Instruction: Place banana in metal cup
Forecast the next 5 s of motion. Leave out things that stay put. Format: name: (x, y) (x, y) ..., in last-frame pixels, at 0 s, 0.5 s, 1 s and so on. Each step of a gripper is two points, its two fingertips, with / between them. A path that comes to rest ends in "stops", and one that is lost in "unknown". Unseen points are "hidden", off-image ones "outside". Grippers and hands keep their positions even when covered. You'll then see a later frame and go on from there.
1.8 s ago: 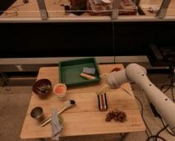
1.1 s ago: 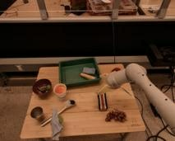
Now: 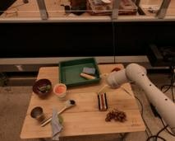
robot's right gripper: (100, 78)/(97, 93) (100, 76)/(97, 91) (95, 65)/(92, 78) (90, 62)/(86, 75) (89, 65)/(85, 77) (88, 70)/(85, 77) (87, 72)/(84, 79) (86, 74)/(84, 81) (87, 75)/(84, 82) (86, 78)/(85, 81) (87, 78)/(85, 81)

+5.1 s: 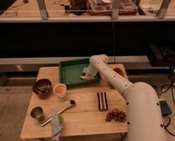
yellow banana: (88, 78) (88, 78) (88, 78) (89, 75) (86, 74) (80, 75) (78, 76) (72, 78) (58, 86) (44, 97) (29, 108)
robot's right gripper: (87, 78)/(85, 81) (87, 78)/(85, 81) (87, 78)/(86, 81) (87, 73)/(86, 77) (86, 72)/(85, 76) (78, 74)/(78, 77) (76, 75)/(75, 79) (73, 75)/(73, 80) (53, 84)/(55, 90) (27, 101)/(30, 106) (23, 110)/(27, 115)

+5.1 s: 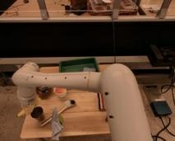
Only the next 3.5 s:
yellow banana: (27, 111) (31, 106) (36, 102) (35, 108) (35, 110) (34, 111) (35, 112) (35, 113)
robot's right gripper: (26, 109)/(29, 113) (34, 99)/(36, 104) (34, 102)/(37, 107) (35, 107)/(37, 112) (35, 109)/(38, 113) (31, 105)/(39, 118) (31, 103)/(41, 119) (30, 103)/(40, 118)

